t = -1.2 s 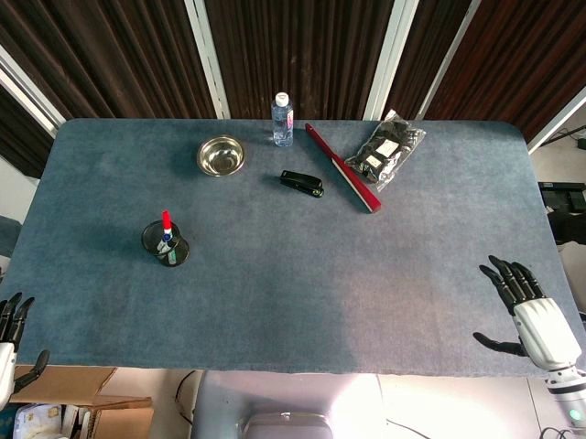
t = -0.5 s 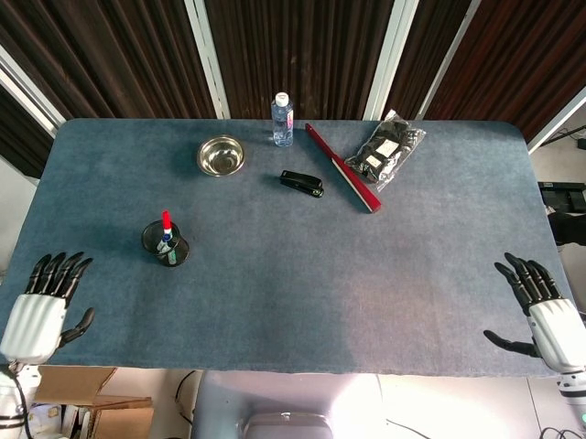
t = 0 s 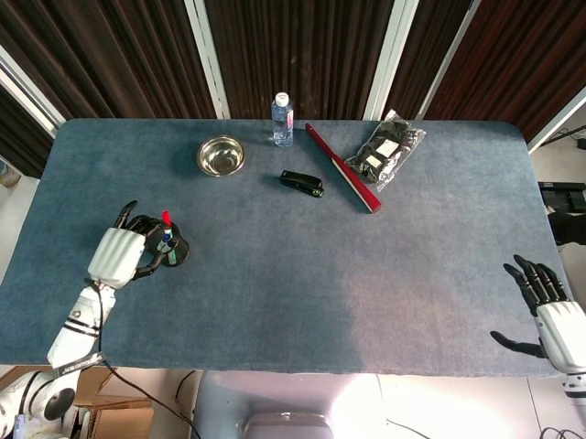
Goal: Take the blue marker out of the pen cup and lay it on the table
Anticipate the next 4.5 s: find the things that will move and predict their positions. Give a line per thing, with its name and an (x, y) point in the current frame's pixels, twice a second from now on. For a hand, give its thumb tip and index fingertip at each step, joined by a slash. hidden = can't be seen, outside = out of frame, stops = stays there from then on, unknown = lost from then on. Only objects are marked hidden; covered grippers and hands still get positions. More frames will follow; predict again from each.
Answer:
blue-capped white marker: (164, 244) (164, 244) (164, 244) (163, 243) (153, 240) (158, 243) (191, 235) (230, 225) (240, 238) (243, 241)
left robot hand: (167, 251)/(167, 225) (169, 245)/(173, 229) (167, 244)/(170, 230) (167, 241)/(169, 229) (151, 243)/(152, 230) (152, 252)/(154, 239) (192, 242)/(196, 228) (240, 227)/(245, 212) (226, 247)/(235, 203) (108, 277)/(104, 226)
right robot hand: (491, 333)/(504, 264) (487, 331)/(499, 264) (485, 331)/(496, 263) (486, 331)/(497, 263) (486, 331)/(497, 263) (481, 330)/(491, 263) (483, 332)/(493, 265) (486, 335)/(497, 267) (487, 333)/(498, 265) (483, 331)/(493, 264)

